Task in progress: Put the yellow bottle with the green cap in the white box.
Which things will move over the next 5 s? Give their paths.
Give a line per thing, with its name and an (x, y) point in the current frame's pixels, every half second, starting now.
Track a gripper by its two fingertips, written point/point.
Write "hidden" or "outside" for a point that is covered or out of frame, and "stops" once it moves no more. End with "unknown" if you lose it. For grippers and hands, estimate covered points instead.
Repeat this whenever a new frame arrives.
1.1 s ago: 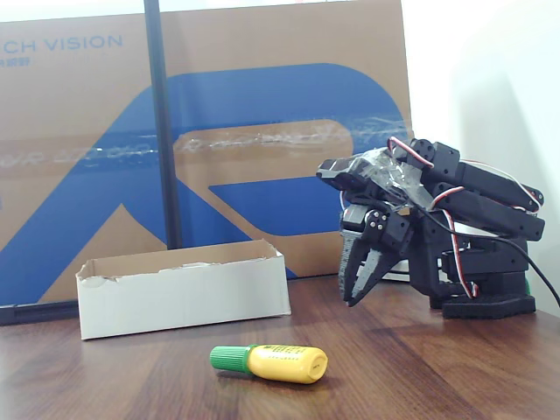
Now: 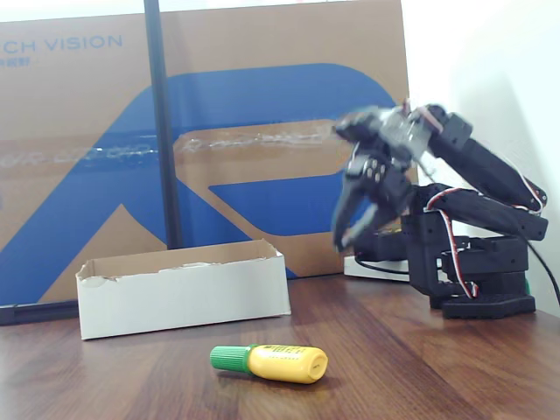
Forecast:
yellow bottle with green cap: (271, 363) (271, 363) (271, 363) (271, 363) (271, 363) (272, 363) (272, 362) (278, 359) (285, 357) (274, 302) (259, 234)
robot gripper: (337, 246)/(342, 250) (312, 250)/(325, 257) (286, 254)/(307, 264) (268, 264)/(295, 277) (278, 301)/(307, 312) (269, 326)/(303, 335) (256, 348)/(295, 354) (263, 355)/(301, 356) (270, 362)/(308, 357) (256, 311)/(288, 311) (237, 245)/(261, 253)

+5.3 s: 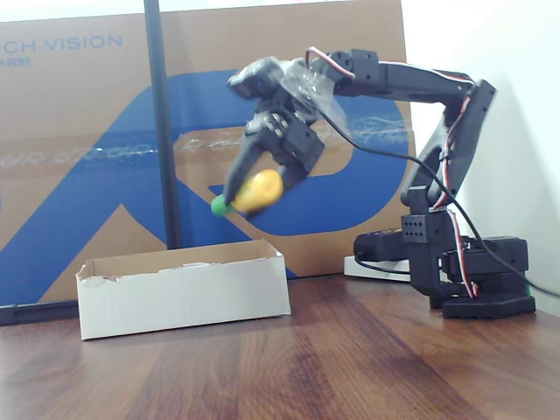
yellow bottle with green cap: (250, 193) (238, 186) (221, 183) (194, 199) hidden hidden hidden hidden hidden hidden hidden
robot gripper: (226, 206)/(245, 218) (220, 192)/(237, 207) (209, 186)/(223, 202) (185, 206)/(197, 220) (186, 220)/(195, 229) (194, 235)/(200, 239) (229, 249)/(235, 255) (265, 263)/(270, 270) (299, 278)/(304, 285) (327, 293)/(331, 299) (343, 302)/(347, 307)

